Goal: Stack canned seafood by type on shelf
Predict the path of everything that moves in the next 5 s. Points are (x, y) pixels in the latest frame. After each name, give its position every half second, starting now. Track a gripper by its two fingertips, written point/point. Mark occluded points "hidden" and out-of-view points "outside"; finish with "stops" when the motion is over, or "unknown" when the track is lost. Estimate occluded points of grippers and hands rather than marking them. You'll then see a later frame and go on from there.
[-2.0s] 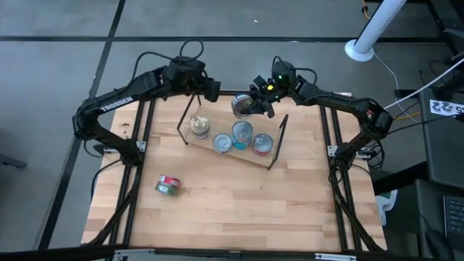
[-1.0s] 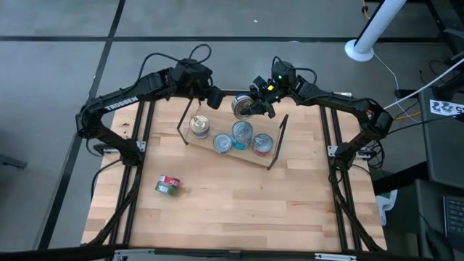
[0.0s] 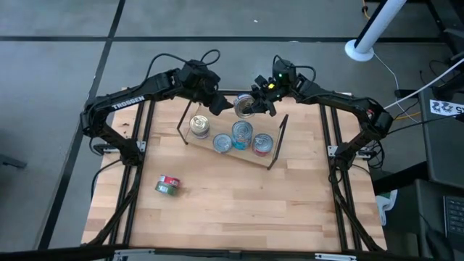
gold-lidded seafood can: (244, 106) (245, 109) (246, 112) (245, 114) (244, 113) (242, 114) (239, 113) (237, 111) (234, 110) (232, 111) (229, 113)
robot's left gripper: (227, 101)/(233, 106) (232, 103)/(236, 111) (236, 109)/(239, 117) (236, 109)/(238, 118) (236, 109)/(239, 117) (238, 110)/(242, 118) (238, 111)/(241, 117) (233, 109)/(235, 115) (230, 110)/(232, 115) (230, 111)/(232, 117) (225, 112)/(229, 117)
robot's right gripper: (243, 113)/(240, 109) (244, 114)/(241, 110) (245, 121)/(241, 117) (244, 121)/(240, 117) (242, 119)/(239, 115) (240, 121)/(236, 117) (239, 121)/(236, 116) (238, 120)/(235, 114) (234, 112)/(232, 106) (231, 117)/(229, 109) (234, 114)/(231, 105)

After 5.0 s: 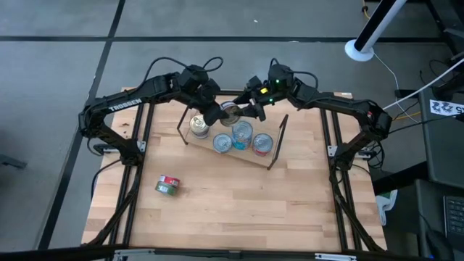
gold-lidded seafood can: (229, 113) (215, 124) (207, 130) (199, 134) (193, 141) (197, 137) (202, 133) (203, 125) (190, 114) (173, 114) (173, 114)
robot's left gripper: (225, 112)/(229, 117) (214, 122)/(218, 126) (200, 125)/(204, 129) (196, 131)/(201, 133) (190, 138)/(194, 142) (188, 142)/(195, 146) (198, 139)/(206, 140) (198, 128)/(207, 128) (188, 119)/(197, 119) (166, 115)/(174, 113) (171, 116)/(176, 113)
robot's right gripper: (234, 114)/(231, 105) (238, 97)/(238, 88) (243, 94)/(241, 85) (244, 97)/(242, 90) (244, 100)/(242, 92) (244, 100)/(242, 92) (239, 117)/(234, 104) (233, 133)/(227, 117) (231, 131)/(227, 114) (231, 130)/(227, 113) (224, 127)/(220, 110)

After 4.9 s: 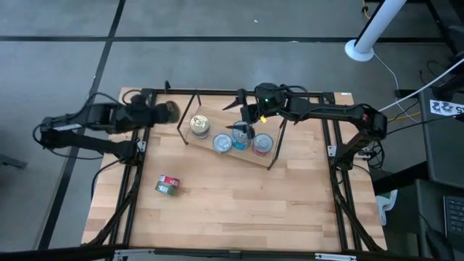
gold-lidded seafood can: (169, 112) (191, 120) (195, 119) (196, 117) (196, 120) (197, 121) (198, 123) (197, 126) (198, 128) stops
robot's left gripper: (165, 115)/(171, 113) (188, 122)/(191, 119) (193, 123)/(194, 120) (194, 121)/(194, 117) (196, 123)/(195, 119) (197, 125)/(197, 121) (198, 126)/(198, 123) (194, 132)/(194, 127) (195, 135)/(195, 130) (198, 137)/(200, 133) (198, 139)/(200, 132)
robot's right gripper: (227, 127)/(223, 111) (213, 128)/(211, 111) (205, 133)/(203, 120) (203, 129)/(202, 117) (203, 129)/(202, 116) (202, 128)/(202, 118) (203, 128)/(202, 121) (203, 129)/(202, 122) (204, 129)/(203, 122) stops

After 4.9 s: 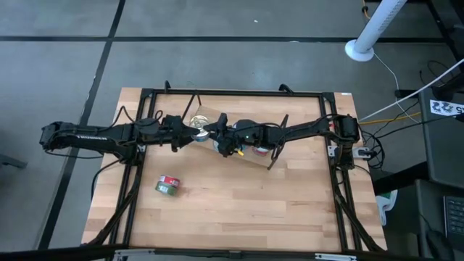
robot's left gripper: (198, 139)/(200, 133) (192, 137)/(192, 130) (193, 132)/(192, 127) (194, 129)/(192, 124) stops
robot's right gripper: (206, 132)/(204, 125) (209, 127)/(207, 121) (207, 131)/(205, 124) (204, 131)/(203, 124) (202, 127)/(201, 120) (205, 123)/(203, 116) (205, 124)/(203, 116) (205, 125)/(202, 115) (203, 129)/(200, 119) (199, 129)/(196, 118) (203, 132)/(198, 122)

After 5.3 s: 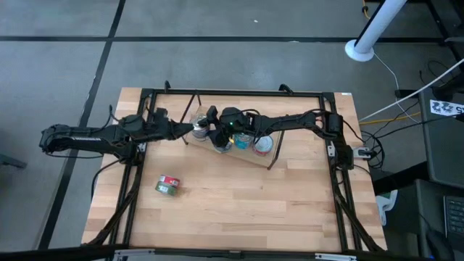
robot's left gripper: (194, 128)/(194, 125) (203, 135)/(205, 138) (203, 134)/(207, 136) (204, 132)/(207, 134) (202, 134)/(206, 140) (207, 139)/(209, 141) (206, 134)/(206, 134) (204, 131)/(204, 131) (204, 131)/(204, 131) (204, 131)/(204, 131) (203, 135)/(204, 135)

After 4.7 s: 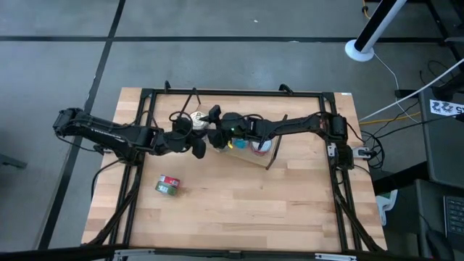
robot's left gripper: (207, 132)/(207, 132) (199, 140)/(199, 140) (189, 169)/(189, 169) (183, 176)/(183, 182) (172, 172)/(172, 182) (173, 174)/(172, 185) (173, 175)/(172, 185) (175, 175)/(173, 186) stops
robot's right gripper: (203, 130)/(200, 119) (206, 135)/(203, 124) (229, 148)/(226, 135) (236, 171)/(234, 156) (241, 181)/(238, 166) stops

